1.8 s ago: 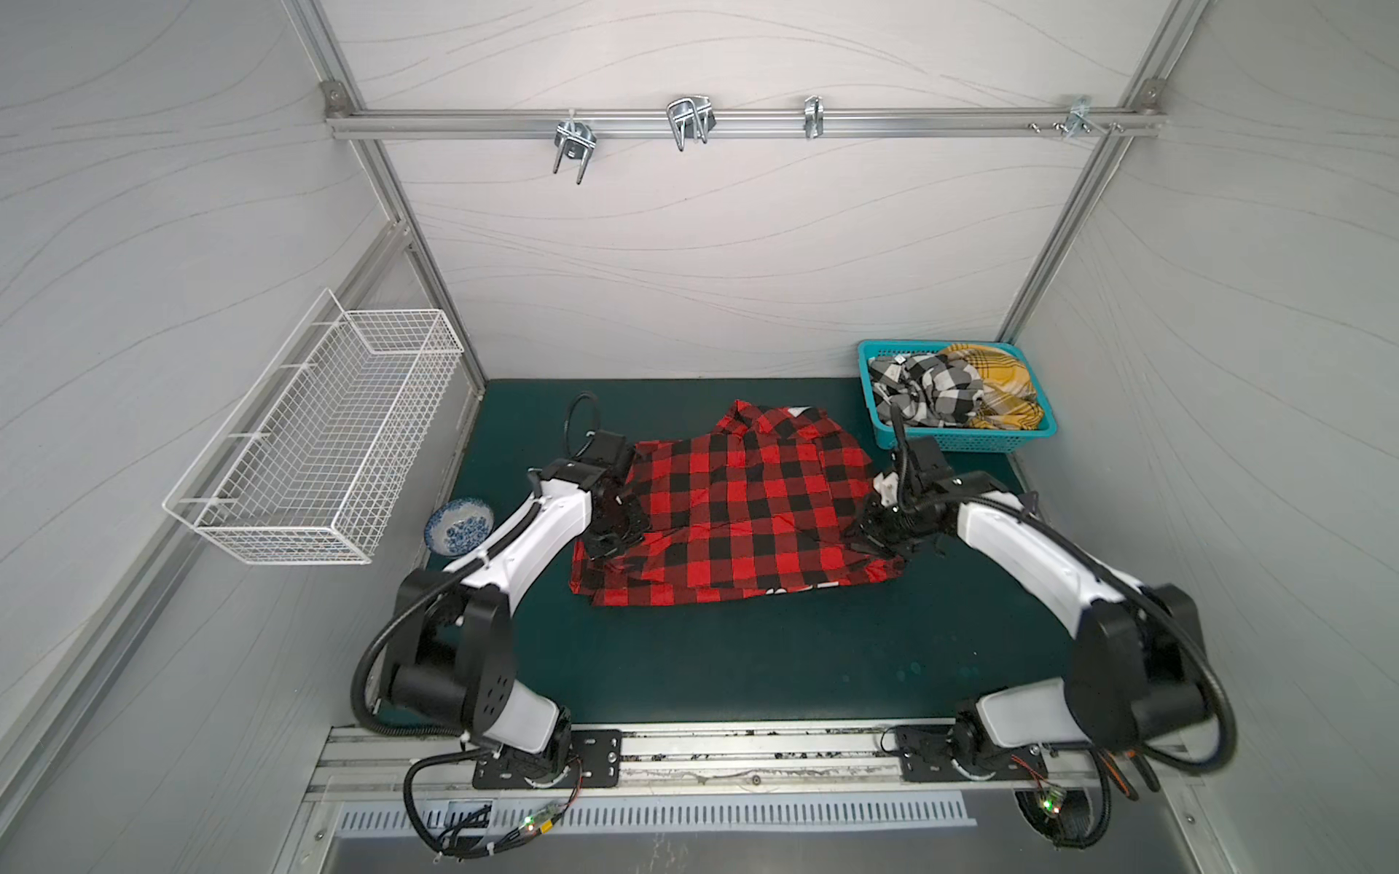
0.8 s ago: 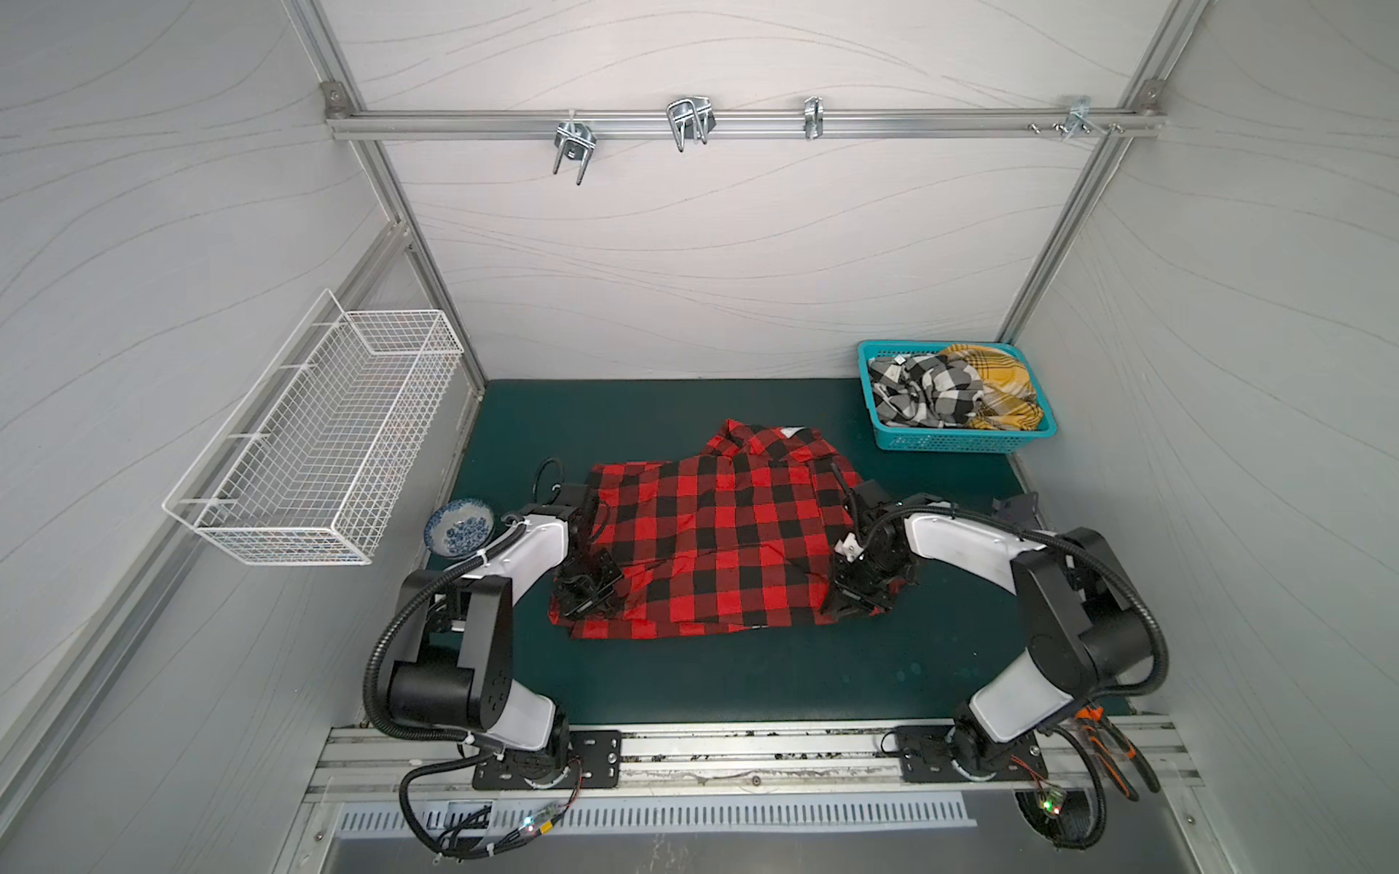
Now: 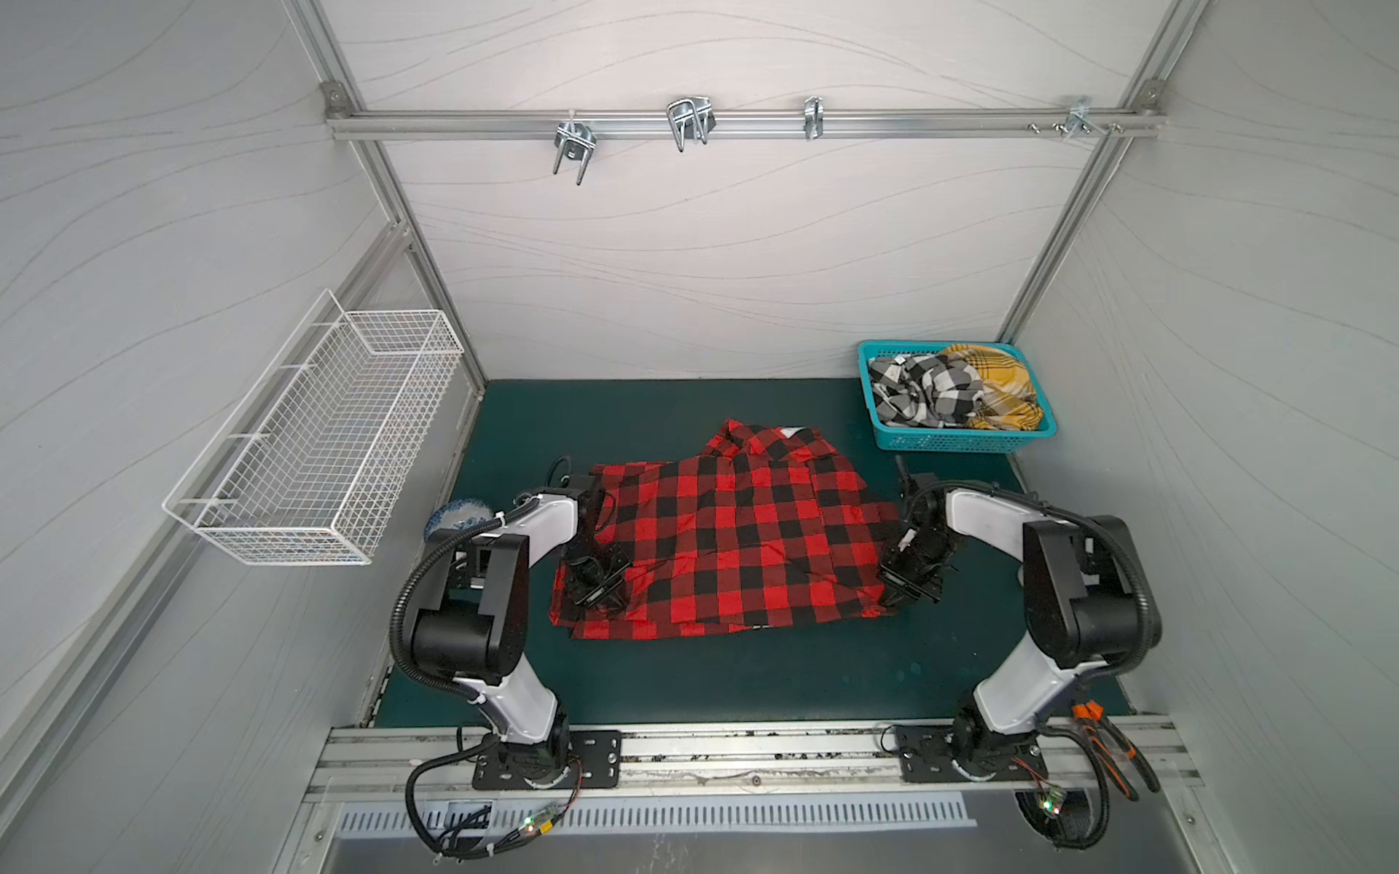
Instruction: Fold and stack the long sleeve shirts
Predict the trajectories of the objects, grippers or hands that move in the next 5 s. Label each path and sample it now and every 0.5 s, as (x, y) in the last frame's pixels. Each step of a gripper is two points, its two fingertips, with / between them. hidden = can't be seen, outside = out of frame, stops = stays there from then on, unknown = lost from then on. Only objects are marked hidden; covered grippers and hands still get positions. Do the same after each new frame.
left gripper: (581, 614)/(623, 605) (573, 616)/(614, 607) (575, 545)/(614, 531) (577, 473)/(614, 454) (574, 465)/(612, 444) (570, 472)/(609, 451) (570, 483)/(609, 463) (574, 496)/(610, 476) (578, 499)/(607, 484) (578, 489)/(595, 480) (569, 498)/(580, 492)
right gripper: (883, 599)/(920, 601) (881, 616)/(920, 616) (866, 559)/(904, 568) (851, 501)/(888, 519) (838, 467)/(876, 487) (826, 439)/(865, 459) (817, 428)/(854, 444) (812, 436)/(844, 446) (812, 438)/(832, 445) (824, 427)/(832, 432) (845, 445)/(853, 450)

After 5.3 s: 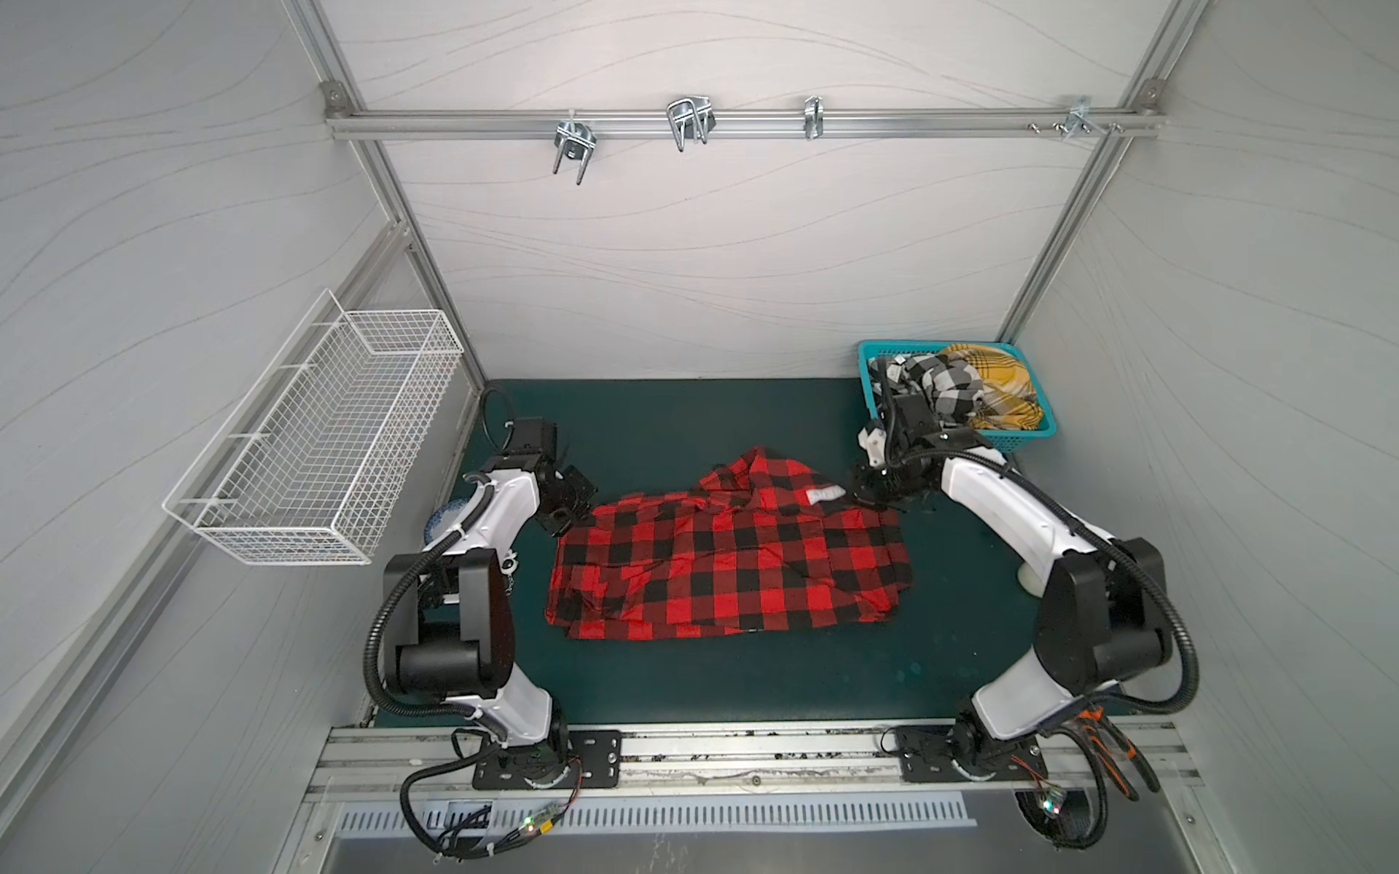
left gripper: (564, 531)/(575, 524) (564, 551)/(577, 544) (568, 549)/(589, 540) (571, 548)/(600, 535) (575, 546)/(612, 531) (575, 559)/(612, 546) (575, 562)/(612, 548) (579, 554)/(618, 538) (586, 542)/(627, 520) (603, 529)/(644, 508) (609, 521)/(651, 497)
right gripper: (853, 494)/(861, 498) (855, 533)/(866, 538) (814, 510)/(834, 513) (773, 487)/(803, 488) (732, 463)/(772, 463) (767, 465)/(783, 467) (746, 535)/(760, 539) (757, 550)/(784, 556) (798, 516)/(844, 524) (810, 500)/(826, 504) (802, 458)/(813, 463)

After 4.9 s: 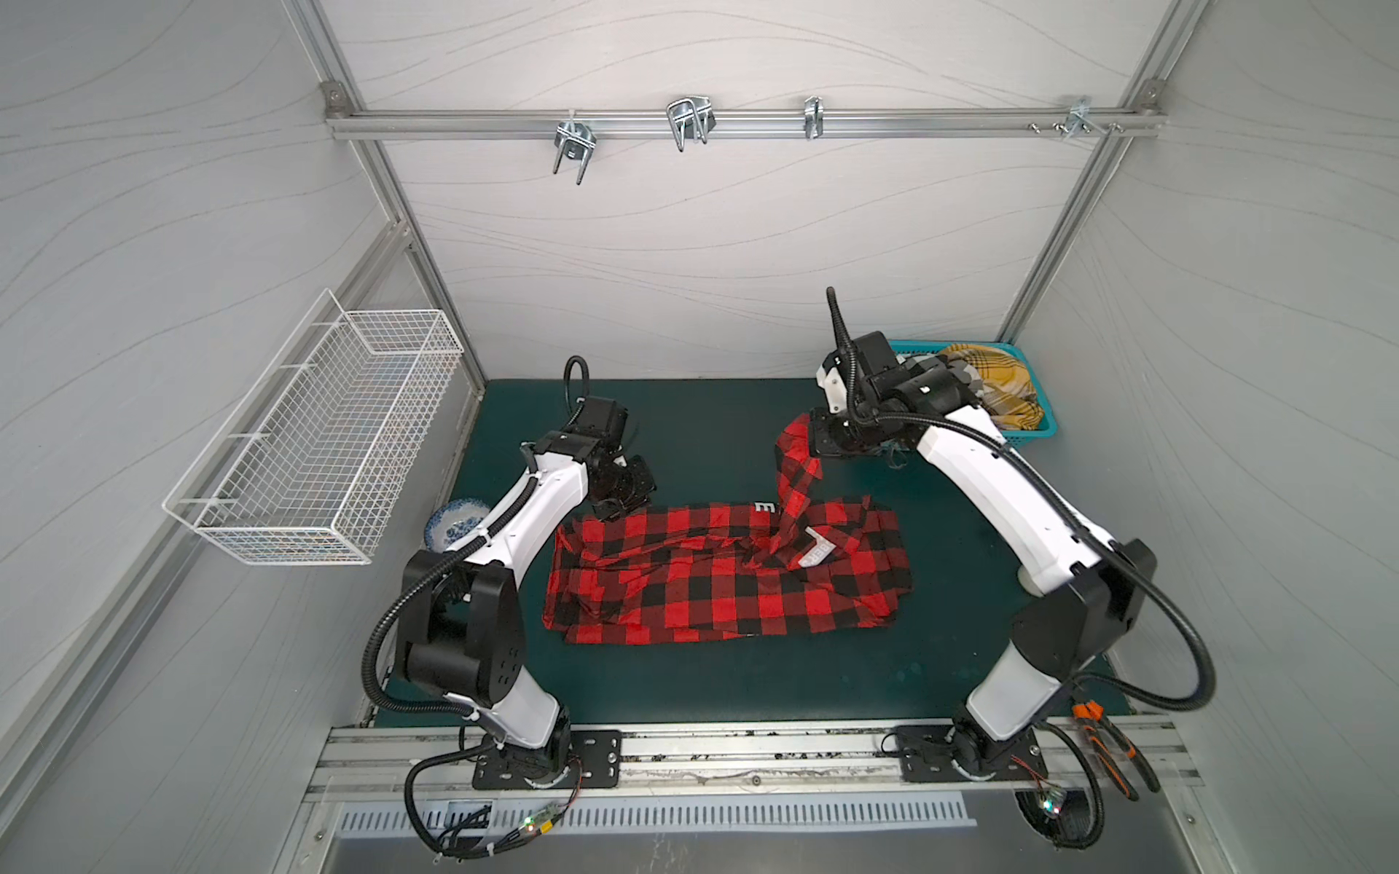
left gripper: (610, 520)/(651, 496) (607, 530)/(648, 508) (606, 570)/(644, 547) (612, 612)/(658, 594) (615, 613)/(660, 598) (618, 617)/(656, 601) (624, 613)/(647, 603) (627, 592)/(638, 586) (616, 538)/(627, 532) (592, 533)/(603, 526) (584, 538)/(595, 531)
right gripper: (815, 446)/(826, 450) (759, 503)/(773, 508) (740, 539)/(768, 543) (809, 562)/(855, 568) (802, 558)/(849, 567) (804, 555)/(844, 563) (814, 555)/(835, 561) (827, 550)/(838, 554) (856, 530)/(867, 535) (855, 510)/(866, 517) (857, 513)/(868, 520)

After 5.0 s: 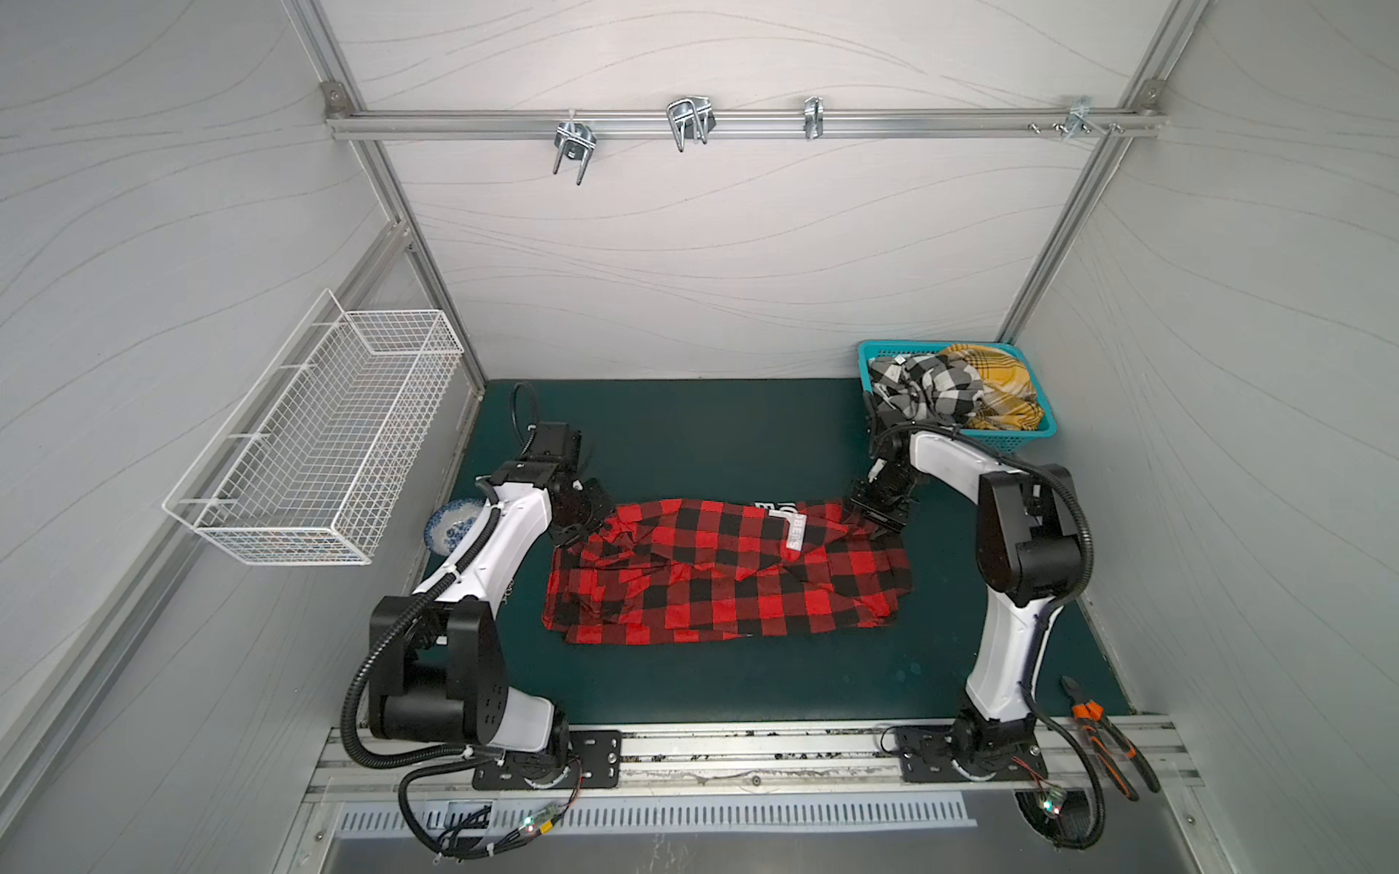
red and black plaid shirt: (728, 570) (724, 575) (715, 576) (713, 577) (713, 577) (707, 572) (722, 543) (745, 529) stops
left gripper: (584, 538)/(595, 531) (575, 546)/(586, 540) (558, 551)/(577, 541) (555, 547)/(585, 534) (562, 541)/(602, 524) (560, 554)/(600, 538) (597, 554)/(636, 538) (637, 553)/(678, 538) (644, 567)/(686, 556) (646, 583)/(688, 571) (636, 583)/(679, 566)
right gripper: (857, 513)/(868, 520) (853, 516)/(863, 522) (844, 506)/(862, 515) (826, 539)/(853, 547) (801, 592)/(836, 596) (794, 580)/(812, 584) (803, 513)/(832, 523) (806, 526)/(848, 538) (786, 569)/(825, 575) (783, 580)/(822, 586) (820, 545)/(857, 562)

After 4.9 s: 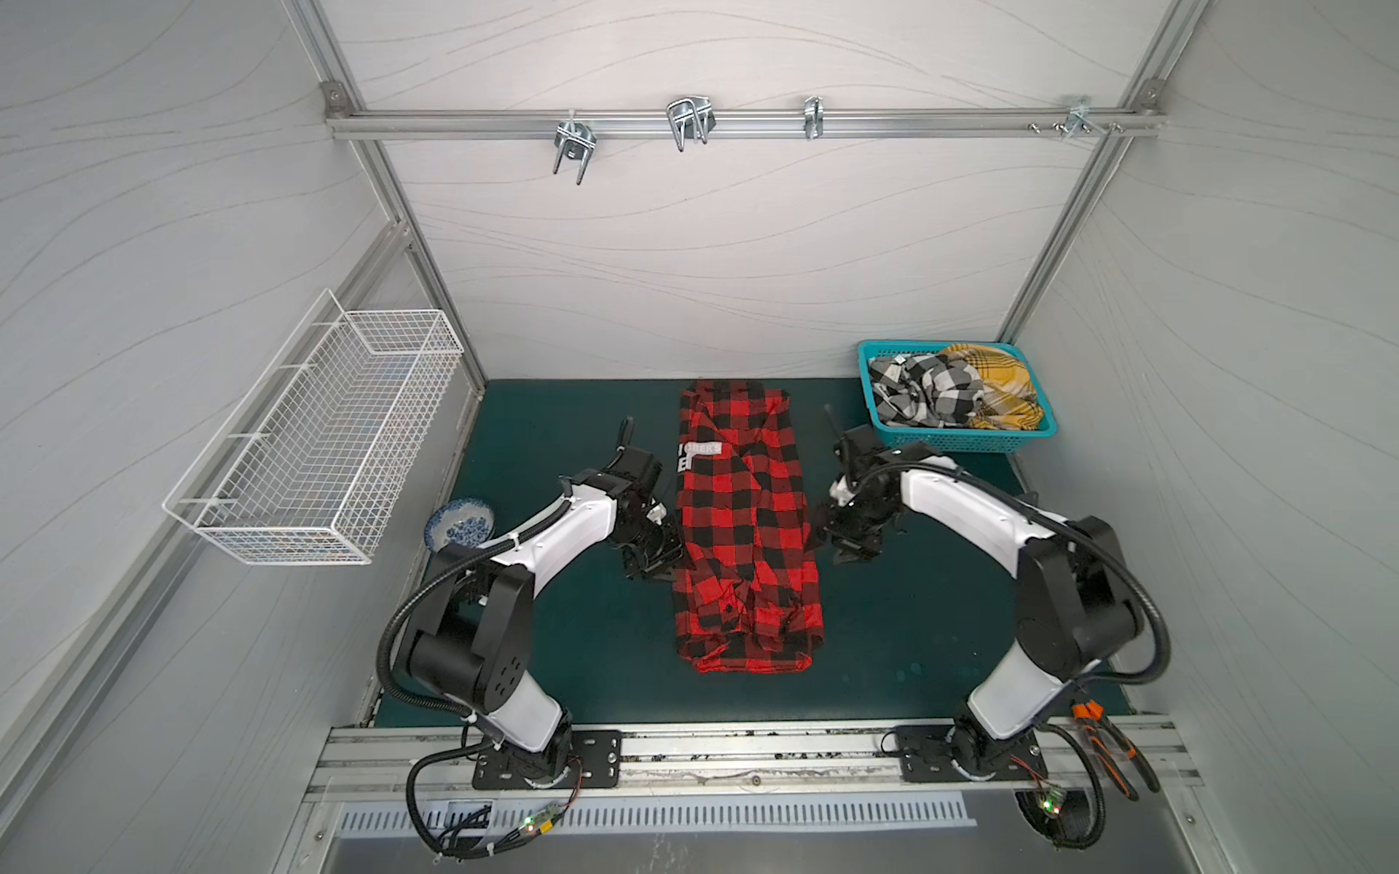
red and black plaid shirt: (745, 529) (745, 529) (745, 529) (745, 529) (745, 529) (745, 529) (745, 529) (746, 529) (748, 532) (746, 520) (746, 485)
left gripper: (638, 579)/(682, 562) (623, 607)/(660, 599) (627, 619)/(664, 611) (634, 626)/(672, 621) (640, 628)/(680, 623) (645, 629)/(684, 623) (651, 631)/(689, 622) (674, 625)/(689, 617) (685, 629)/(693, 623) (689, 596)/(696, 590) (682, 512)/(697, 500)
right gripper: (818, 542)/(855, 559) (835, 566)/(874, 579) (817, 597)/(850, 616) (807, 611)/(842, 627) (803, 615)/(836, 627) (800, 618)/(833, 627) (796, 625)/(828, 631) (805, 625)/(817, 632) (807, 625)/(816, 631) (812, 591)/(821, 597) (809, 498)/(822, 510)

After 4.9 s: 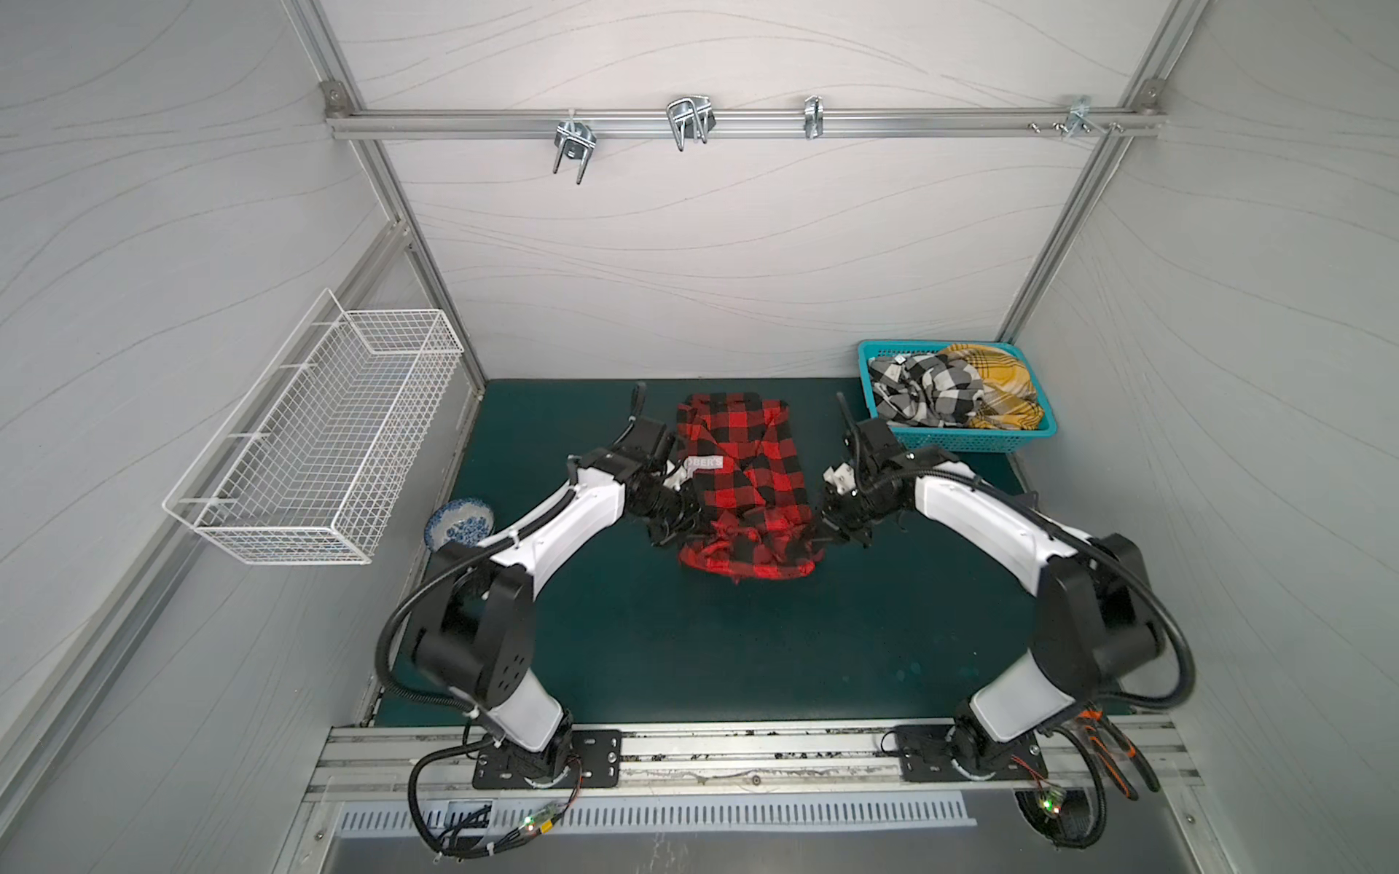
red and black plaid shirt: (745, 489) (748, 472) (748, 472) (739, 496) (732, 522) stops
left gripper: (697, 535)/(706, 529) (640, 448)/(673, 422) (695, 494)/(732, 481) (678, 544)/(719, 535) (643, 522)/(682, 507) (660, 511)/(699, 494) (664, 511)/(701, 496) (680, 508)/(696, 499) (672, 496)/(683, 490) (669, 502)/(689, 495) (669, 512)/(699, 504)
right gripper: (811, 531)/(820, 538) (804, 409)/(828, 435) (813, 463)/(839, 483) (787, 535)/(824, 544) (789, 520)/(828, 538) (778, 496)/(815, 513) (782, 512)/(817, 528) (788, 512)/(804, 520) (787, 496)/(798, 502) (783, 499)/(802, 505) (779, 508)/(808, 515)

